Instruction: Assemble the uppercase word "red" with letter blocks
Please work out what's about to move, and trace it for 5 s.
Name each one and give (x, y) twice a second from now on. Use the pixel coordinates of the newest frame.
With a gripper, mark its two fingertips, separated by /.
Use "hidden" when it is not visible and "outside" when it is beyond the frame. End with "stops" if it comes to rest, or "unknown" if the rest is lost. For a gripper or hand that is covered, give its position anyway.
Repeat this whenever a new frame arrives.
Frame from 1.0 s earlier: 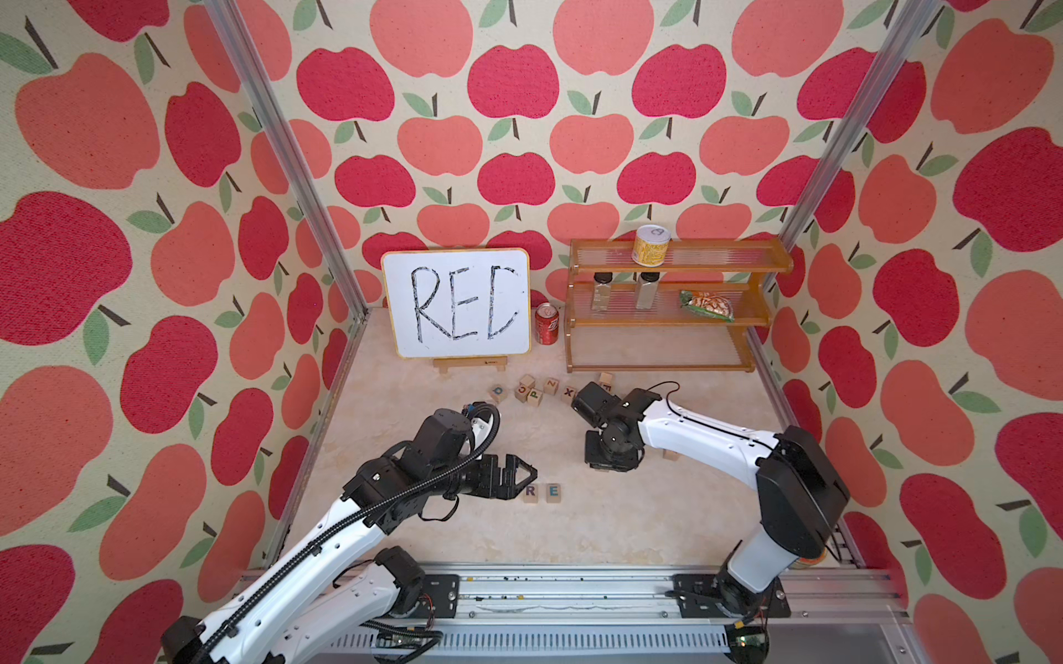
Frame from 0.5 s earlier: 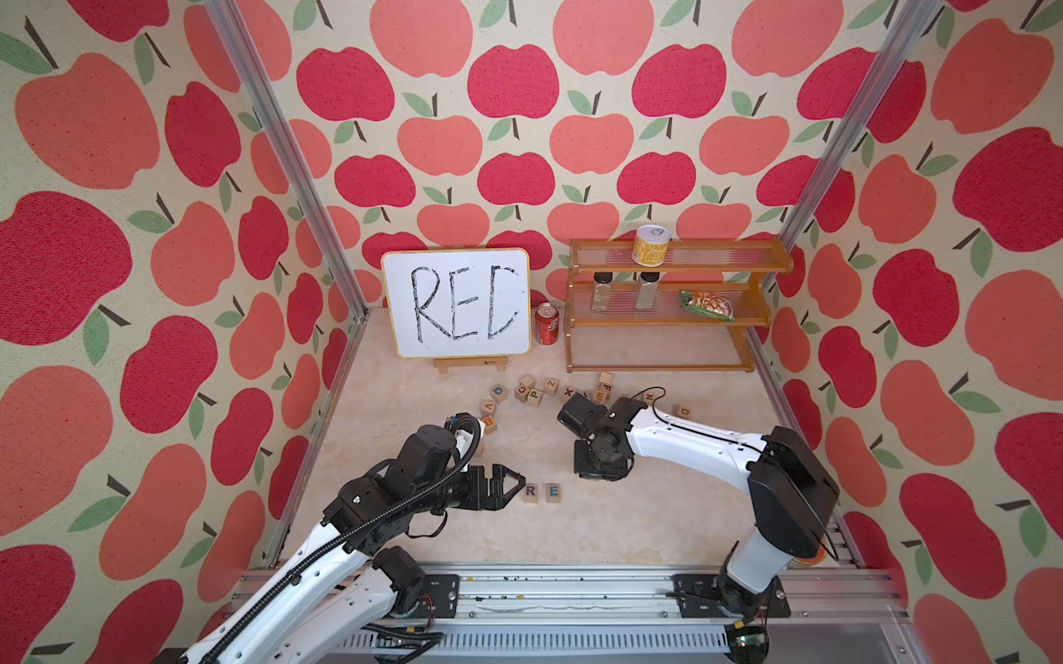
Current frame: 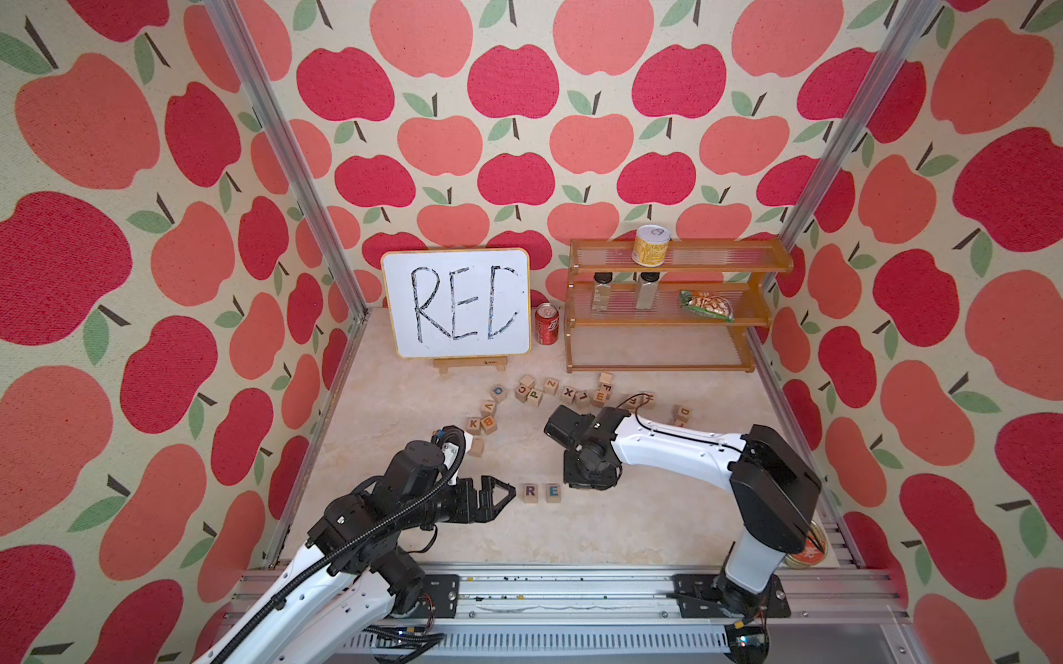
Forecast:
robot's left gripper: (476, 493)/(513, 492) (475, 497)/(512, 496) (475, 497)/(512, 496) (475, 497)/(512, 497) (475, 498)/(512, 498) (476, 499)/(513, 498) (476, 499)/(513, 498) (476, 498)/(513, 498) (471, 471)/(511, 470) (452, 444)/(492, 439) (409, 428)/(451, 416)
robot's right gripper: (575, 483)/(589, 484) (568, 485)/(582, 487) (569, 494)/(582, 495) (570, 497)/(584, 498) (568, 496)/(582, 497) (566, 495)/(581, 495) (566, 495)/(585, 494) (568, 490)/(589, 489) (562, 466)/(608, 467) (603, 427)/(648, 429) (659, 421)/(705, 420)

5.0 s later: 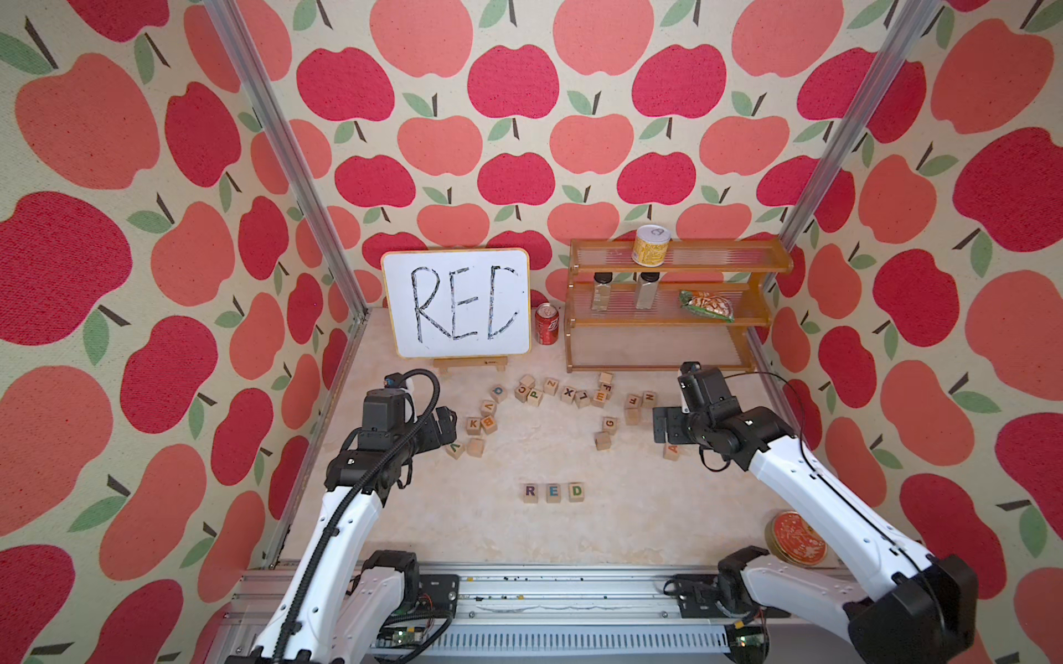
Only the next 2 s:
robot's left gripper: (412, 428)/(454, 416) (381, 425)/(420, 406) (374, 412)/(412, 396) (394, 408)/(432, 401) (398, 404)/(437, 400)
robot's right gripper: (655, 421)/(701, 420) (687, 409)/(730, 413) (685, 397)/(726, 400) stops

